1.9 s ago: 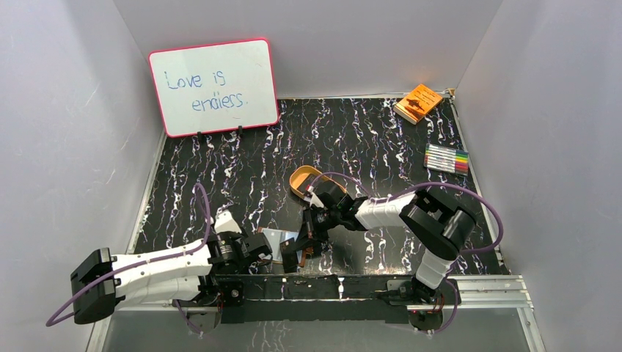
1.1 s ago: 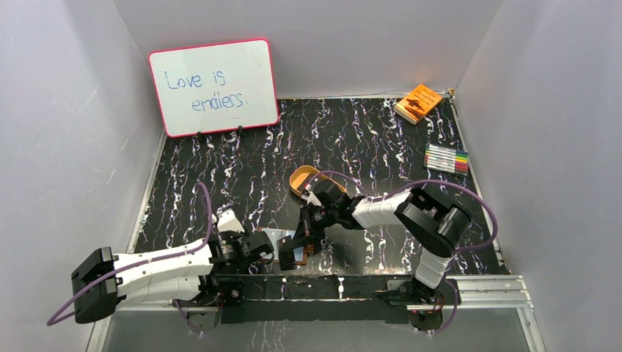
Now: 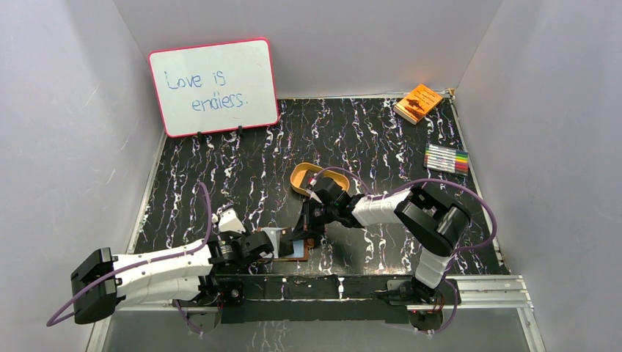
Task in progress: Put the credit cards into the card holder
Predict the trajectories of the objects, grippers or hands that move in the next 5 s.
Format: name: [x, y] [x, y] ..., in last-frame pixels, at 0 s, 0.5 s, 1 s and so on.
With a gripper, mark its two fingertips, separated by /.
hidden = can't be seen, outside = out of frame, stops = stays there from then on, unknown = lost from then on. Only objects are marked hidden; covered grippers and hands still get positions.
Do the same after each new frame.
robot's right gripper: [291, 237]/[291, 237] [289, 235]/[289, 235] [284, 235]/[284, 235] [281, 238]/[281, 238] [278, 240]/[278, 240] [275, 241]/[286, 243] [290, 229]/[305, 228] [314, 237]/[334, 231] [311, 238]/[329, 232] [321, 231]/[321, 231] [317, 228]/[317, 228]

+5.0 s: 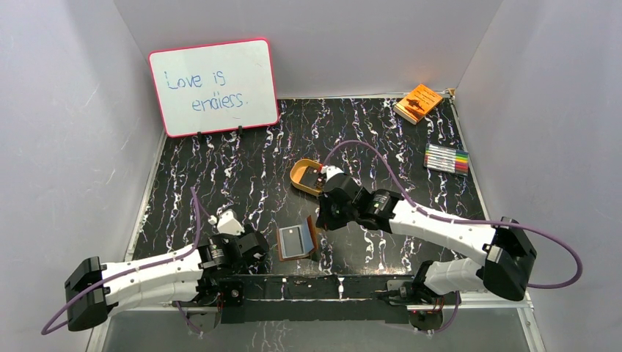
brown leather card holder: [296, 241] [289, 243] [287, 245] [284, 247] [283, 249] [282, 251] [282, 249] [281, 246] [279, 244] [281, 241] [284, 239]
robot's left gripper: [250, 255]/[264, 247] [264, 249]/[272, 245] [267, 250]/[270, 249] [254, 254]/[259, 251] [253, 247]/[269, 238] [260, 247]/[277, 238] [263, 251]/[280, 244] [268, 250]/[274, 247] [268, 250]/[273, 246] [271, 251]/[275, 247] [275, 250]/[279, 246]
robot's right gripper: [318, 224]/[318, 224] [302, 228]/[302, 228] [290, 231]/[290, 231] [272, 237]/[283, 235] [267, 237]/[282, 234] [266, 235]/[280, 235] [262, 235]/[276, 237] [266, 232]/[281, 234] [293, 240]/[308, 239] [291, 247]/[305, 248] [285, 243]/[298, 246]

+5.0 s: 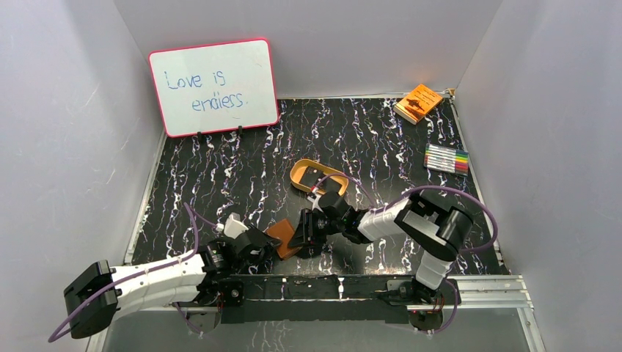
brown leather card holder: [284, 239] [284, 238] [290, 236] [309, 186] [342, 129] [357, 108] [353, 111] [350, 114] [341, 119] [325, 127] [321, 129]
robot's left gripper: [275, 249]/[279, 244] [275, 248]/[278, 244] [275, 248]/[279, 244] [252, 221]/[270, 207] [238, 161]/[262, 153] [276, 147]/[301, 149] [261, 139]/[283, 139] [285, 124]/[312, 122] [289, 138]/[310, 131] [308, 136]/[329, 133] [307, 133]/[322, 128]
robot's right gripper: [288, 245]/[294, 246] [285, 245]/[290, 247] [288, 247]/[290, 247] [312, 203]/[316, 201] [375, 121]/[379, 118] [366, 121]/[369, 118] [354, 124]/[357, 121] [363, 124]/[366, 122] [353, 123]/[355, 121] [334, 131]/[337, 129] [333, 131]/[335, 129]

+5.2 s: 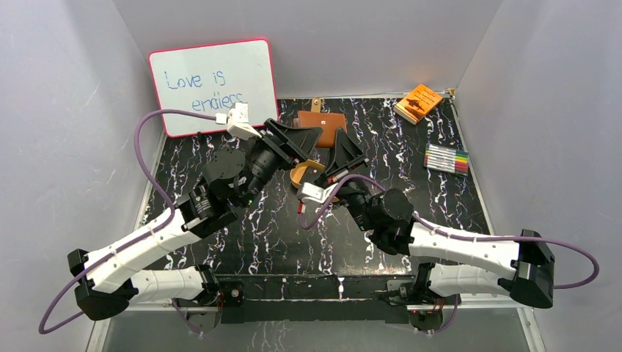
brown leather card holder: [321, 128] [322, 125] [321, 125] [318, 128] [301, 136] [271, 157] [295, 213] [303, 185] [312, 182] stops
robot's left gripper: [307, 133]/[321, 127] [309, 135]/[318, 129] [310, 134]/[320, 127] [316, 129]/[319, 127] [289, 136]/[292, 135] [272, 164]/[276, 166] [292, 220]/[295, 224] [298, 183]/[301, 183] [304, 182]/[304, 183] stops
robot's right gripper: [333, 131]/[335, 129] [334, 128]/[336, 126] [333, 129]/[335, 127] [333, 131]/[335, 129] [307, 149]/[324, 120] [302, 111]/[326, 75] [326, 173]/[336, 148] [328, 153]/[346, 139] [344, 156]/[352, 149] [343, 159]/[345, 155] [339, 165]/[341, 162]

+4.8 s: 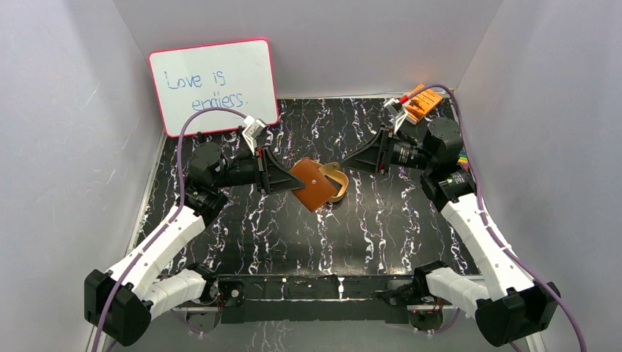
brown leather card holder: [313, 184] [313, 184] [313, 184] [313, 184] [313, 175] [312, 168] [310, 171] [310, 172] [309, 174] stops
robot's left gripper: [305, 183]/[305, 184] [305, 183]/[305, 184] [306, 182]/[306, 183] [306, 182]/[306, 183] [306, 175]/[307, 175] [304, 168]/[307, 167] [303, 169]/[306, 168] [304, 172]/[307, 171] stops
robot's right gripper: [341, 162]/[343, 158] [338, 165]/[340, 162] [338, 164]/[338, 164] [338, 162]/[338, 162] [336, 156]/[336, 156] [325, 165]/[325, 165] [320, 166]/[320, 166] [319, 165]/[319, 165] [315, 169]/[315, 169] stops

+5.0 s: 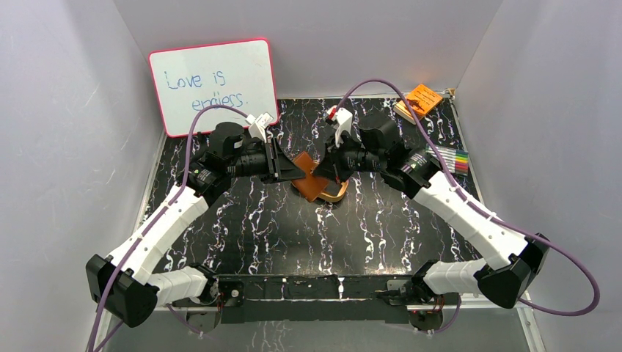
brown leather card holder: [309, 177] [308, 178] [308, 180] [310, 182] [311, 184] [312, 186] [313, 187] [313, 188] [312, 190] [313, 192] [303, 195]
robot's left gripper: [303, 176]/[306, 174] [302, 176]/[305, 175] [302, 178]/[305, 177] [304, 181]/[308, 180] [306, 183]/[310, 183] [309, 186]/[313, 186] [309, 186]/[312, 185] [309, 186]/[313, 184] [308, 187]/[312, 186] [308, 189]/[312, 190] [296, 194]/[297, 196]
robot's right gripper: [313, 172]/[313, 172] [311, 173]/[311, 173] [310, 176]/[310, 176] [312, 179]/[312, 179] [314, 181]/[314, 181] [316, 184]/[316, 184] [315, 184]/[315, 184] [314, 185]/[314, 185] [314, 186]/[314, 186] [312, 199]/[322, 187] [329, 204]/[340, 182]

